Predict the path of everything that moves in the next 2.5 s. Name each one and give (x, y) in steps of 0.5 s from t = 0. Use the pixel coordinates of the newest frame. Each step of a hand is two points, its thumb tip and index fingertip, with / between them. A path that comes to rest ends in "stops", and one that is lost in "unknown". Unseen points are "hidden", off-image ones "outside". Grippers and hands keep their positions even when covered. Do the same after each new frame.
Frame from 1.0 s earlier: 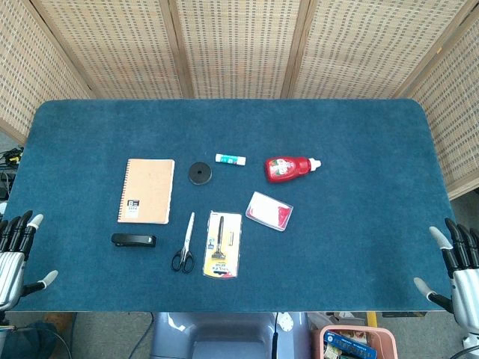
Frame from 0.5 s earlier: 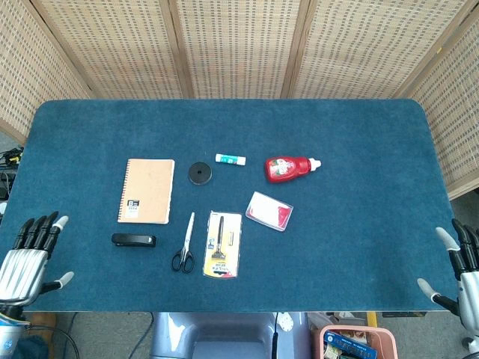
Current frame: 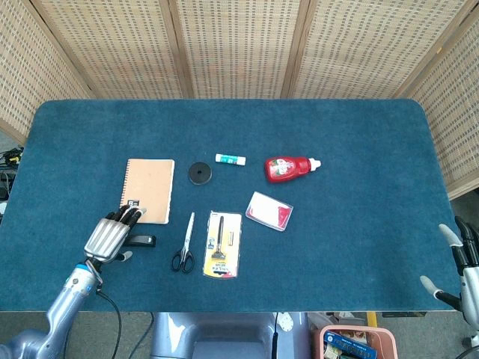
black stapler: (134, 240) (134, 240) (129, 229) (127, 196) (135, 190) (138, 188)
left robot hand: (131, 254)/(144, 209) (142, 248)/(149, 223) (135, 238)/(143, 211) (132, 203)/(142, 177) (140, 197)/(150, 172) (146, 198)/(166, 154)
right robot hand: (422, 277)/(441, 225) (422, 275)/(440, 223) (421, 275)/(439, 223) (423, 270)/(441, 218) (424, 266)/(442, 215) (426, 266)/(445, 215)

